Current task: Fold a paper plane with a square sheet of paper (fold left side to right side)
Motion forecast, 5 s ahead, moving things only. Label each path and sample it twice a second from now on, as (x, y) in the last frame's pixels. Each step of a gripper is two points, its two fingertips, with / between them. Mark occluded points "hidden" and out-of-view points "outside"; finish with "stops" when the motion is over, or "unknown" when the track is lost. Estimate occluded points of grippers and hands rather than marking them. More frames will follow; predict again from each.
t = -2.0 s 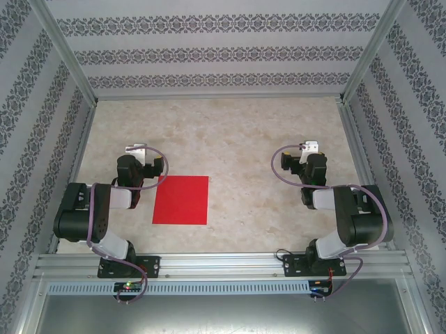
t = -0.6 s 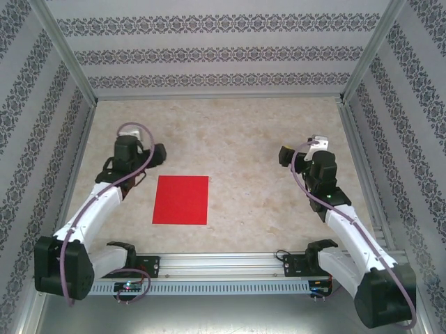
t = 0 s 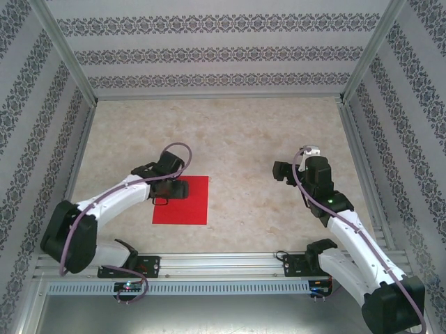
red paper sheet: (181, 200) (186, 196) (204, 184) (220, 173) (220, 173) (220, 173) (220, 173) (220, 172) (218, 171) (225, 167) (242, 148)
robot's left gripper: (168, 191)/(184, 192) (178, 198)/(191, 200) (196, 184)/(209, 186) (213, 174)/(226, 176) (203, 169)/(214, 169) (199, 179)/(207, 177) (198, 183)/(205, 181) (199, 182)/(206, 181) (200, 181)/(207, 180) (192, 167)/(204, 165) (192, 146)/(203, 149)
robot's right gripper: (279, 163)/(303, 166) (279, 165)/(303, 168) (281, 167)/(306, 169) (278, 169)/(302, 172) (251, 164)/(274, 165) (226, 154)/(247, 155) (224, 160)/(245, 159) (220, 164)/(239, 163) (220, 170)/(231, 169) (227, 163)/(232, 163) (240, 150)/(243, 148)

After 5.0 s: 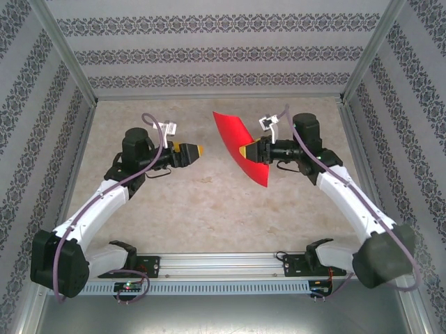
red paper sheet: (242, 148) (236, 154) (232, 159) (229, 165) (227, 172) (225, 172) (224, 173) (230, 174) (233, 173) stops
robot's left gripper: (191, 147)/(203, 149) (208, 143)/(212, 152) (214, 148)/(214, 148) (215, 162)/(216, 162) (209, 171)/(210, 171) (209, 166)/(209, 166) (208, 167)/(211, 167) (218, 162)/(227, 158) (225, 164)/(230, 161) stops
robot's right gripper: (240, 150)/(243, 148) (239, 156)/(240, 152) (247, 152)/(254, 145) (256, 157)/(271, 155) (253, 173)/(255, 173) (245, 166)/(245, 166) (241, 172)/(241, 172) (240, 173)/(241, 173) (240, 167)/(245, 169) (236, 163)/(243, 168) (237, 169)/(238, 169)

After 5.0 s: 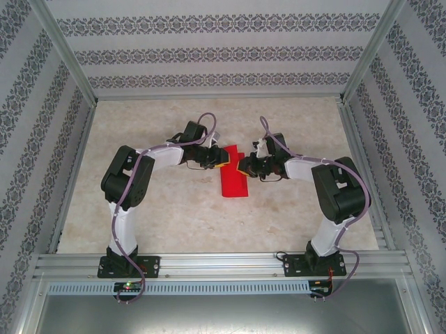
robot's left gripper: (226, 164)/(230, 162) (218, 163)/(226, 161) (221, 174)/(229, 172) stops
robot's right gripper: (237, 169)/(238, 169) (242, 171)/(243, 172) (243, 173)/(244, 173) (251, 167)/(257, 170) (256, 170)/(261, 172) (255, 168)/(263, 171) (255, 162)/(267, 168) (255, 162)/(267, 168) (255, 162)/(267, 168) (254, 165)/(261, 169) (242, 174)/(243, 175)

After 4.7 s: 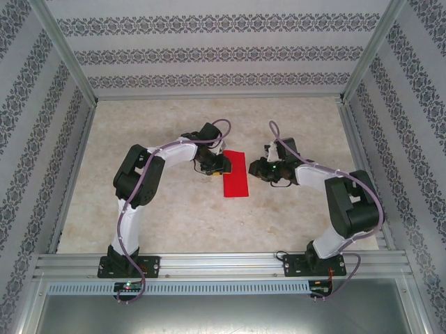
robot's left gripper: (221, 174)/(229, 173) (222, 174)/(229, 173) (222, 174)/(229, 173) (222, 174)/(229, 173) (222, 174)/(229, 173) (222, 174)/(229, 173) (222, 174)/(229, 173) (221, 174)/(229, 174) (221, 174)/(230, 173) (222, 168)/(229, 167) (233, 172)/(237, 171)
robot's right gripper: (248, 171)/(251, 173) (242, 174)/(244, 175) (251, 166)/(253, 167) (255, 166)/(257, 167) (255, 166)/(257, 167) (252, 169)/(254, 170) (245, 171)/(246, 171) (242, 174)/(242, 174) stops

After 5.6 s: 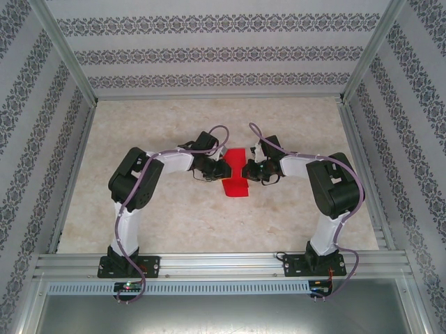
robot's left gripper: (227, 177)/(230, 177) (219, 173)/(222, 172) (231, 174)/(234, 173) (230, 176)/(233, 175) (230, 176)/(233, 175) (230, 176)/(234, 175) (229, 178)/(233, 178) (230, 188)/(232, 188) (230, 197)/(232, 197) (234, 192)/(237, 192) (232, 198)/(234, 198)
robot's right gripper: (243, 177)/(243, 177) (243, 177)/(243, 177) (243, 177)/(243, 177) (244, 177)/(244, 177) (239, 160)/(239, 160) (236, 165)/(236, 165) stops

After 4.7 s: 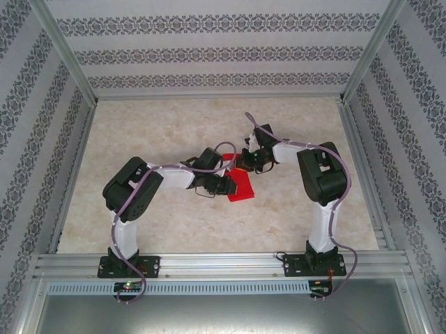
robot's left gripper: (234, 192)/(236, 192) (233, 200)/(234, 200) (230, 194)/(232, 194) (232, 174)/(234, 174) (233, 177)/(235, 177) (234, 178)/(235, 178) (234, 178)/(236, 178) (234, 170)/(237, 170) (231, 169)/(234, 169) (223, 157)/(226, 157) (221, 147)/(224, 146)
robot's right gripper: (237, 167)/(237, 167) (237, 167)/(237, 167) (237, 167)/(237, 167) (238, 167)/(238, 167) (238, 167)/(238, 167) (242, 157)/(243, 158) (246, 190)/(246, 190) (247, 190)/(247, 190) (247, 191)/(247, 191) (247, 191)/(247, 191) (245, 193)/(245, 193)

